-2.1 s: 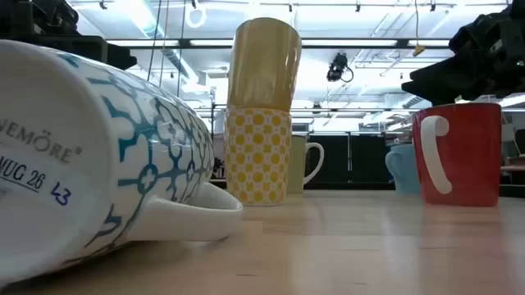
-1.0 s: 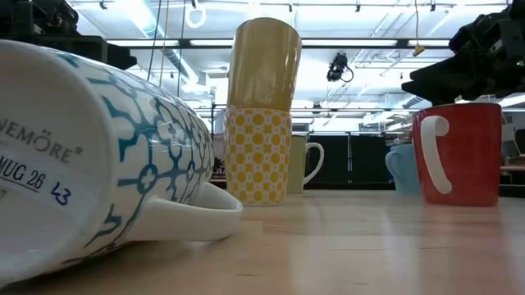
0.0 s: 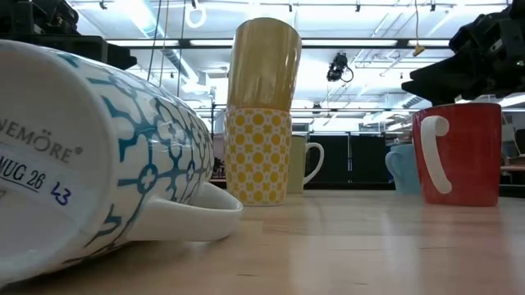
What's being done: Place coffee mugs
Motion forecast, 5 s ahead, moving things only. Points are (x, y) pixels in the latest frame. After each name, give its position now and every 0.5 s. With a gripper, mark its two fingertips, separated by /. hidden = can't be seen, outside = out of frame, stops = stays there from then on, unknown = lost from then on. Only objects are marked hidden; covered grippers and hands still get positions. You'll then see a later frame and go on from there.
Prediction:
robot's right gripper: (409, 78)/(401, 88) (407, 80)/(400, 90) (407, 79)/(400, 90) (404, 77)/(397, 94) (403, 73)/(397, 92) (405, 52)/(395, 82) (410, 13)/(398, 48) (362, 31)/(370, 48) (325, 102)/(336, 104) (316, 138)/(324, 140) (309, 162)/(316, 163)

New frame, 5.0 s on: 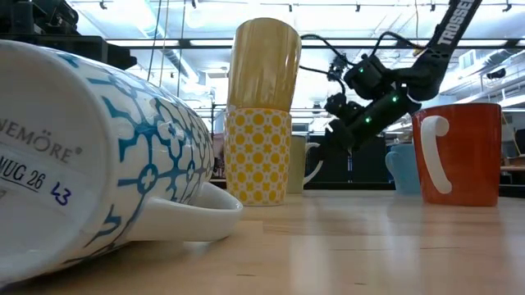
olive green mug with white handle: (285, 164) (285, 164) (285, 164) (291, 162) (296, 160) (311, 158) (300, 145) (292, 132) stops
robot's left gripper: (136, 60)/(130, 53) (136, 60)/(130, 53) (136, 60)/(130, 53) (136, 43)/(129, 33) (137, 7)/outside outside (196, 6)/outside (228, 49)/(234, 40) (247, 89)/(254, 80) (260, 105)/(267, 96) (267, 112)/(274, 102)
robot's right gripper: (309, 162)/(316, 163) (310, 166)/(314, 166) (310, 164)/(312, 164) (307, 162)/(308, 162) (299, 148)/(300, 149) (299, 147)/(299, 147) (295, 129)/(295, 129) (301, 118)/(303, 119) (305, 116)/(307, 116) stops

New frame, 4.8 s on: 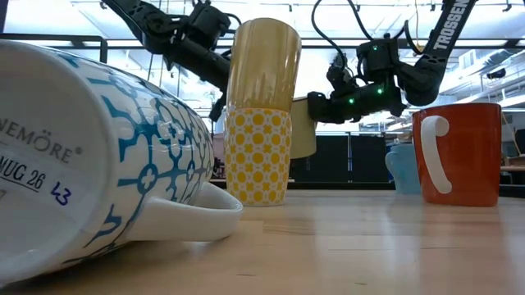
olive green mug with white handle: (292, 129) (289, 126) (289, 126) (288, 127) (288, 128) (287, 129) (249, 122) (211, 114) hidden hidden hidden
robot's left gripper: (266, 108)/(273, 99) (266, 115)/(273, 105) (265, 116)/(269, 111) (264, 117)/(265, 116) (265, 117)/(265, 116) (261, 120)/(262, 119) (254, 113)/(254, 112) (205, 104)/(205, 103) (141, 110)/(142, 110) (130, 114)/(131, 113) (133, 112)/(134, 112)
robot's right gripper: (305, 115)/(307, 116) (299, 113)/(301, 113) (297, 112)/(298, 112) (295, 109)/(296, 110) (291, 109)/(296, 111) (300, 107)/(306, 114) (320, 93)/(325, 100) stops

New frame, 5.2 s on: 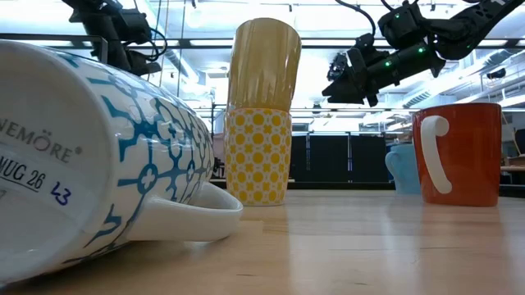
robot's left gripper: (137, 112)/(138, 111) (140, 122)/(141, 122) (140, 127)/(142, 127) (141, 113)/(149, 111) (171, 81)/(177, 78) (176, 100)/(182, 98) (170, 120)/(176, 121) (166, 124)/(169, 125) (149, 124)/(150, 124) (138, 121)/(138, 121) (139, 122)/(141, 122)

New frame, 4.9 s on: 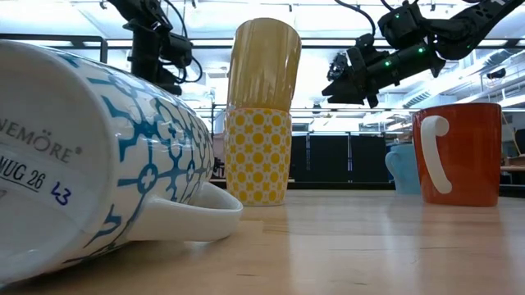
robot's left gripper: (139, 122)/(141, 122) (138, 121)/(142, 122) (136, 121)/(144, 122) (140, 105)/(150, 105) (187, 67)/(195, 60) (239, 6)/outside (242, 31)/(252, 20) (238, 42)/(250, 32) (236, 41)/(250, 30) (234, 56)/(249, 46) (236, 60)/(251, 51)

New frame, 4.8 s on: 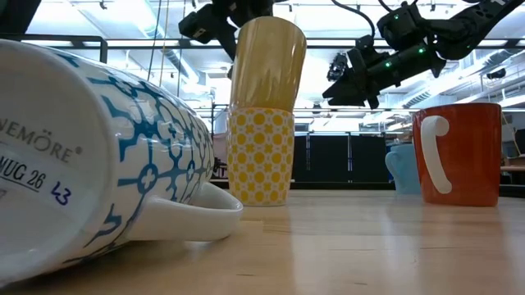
plain mustard yellow mug: (267, 68) (270, 67) (274, 57) (278, 48) (270, 36) (244, 38) (206, 75) hidden hidden hidden hidden
white mug with yellow dot pattern: (260, 156) (262, 156) (266, 155) (270, 155) stops
robot's left gripper: (235, 60)/(250, 50) (239, 61)/(254, 52) (244, 58)/(249, 55) (246, 57)/(247, 56) (250, 16)/(251, 15) (225, 34)/(226, 34) (199, 65)/(200, 65) (159, 105)/(160, 105) (153, 122)/(153, 122) stops

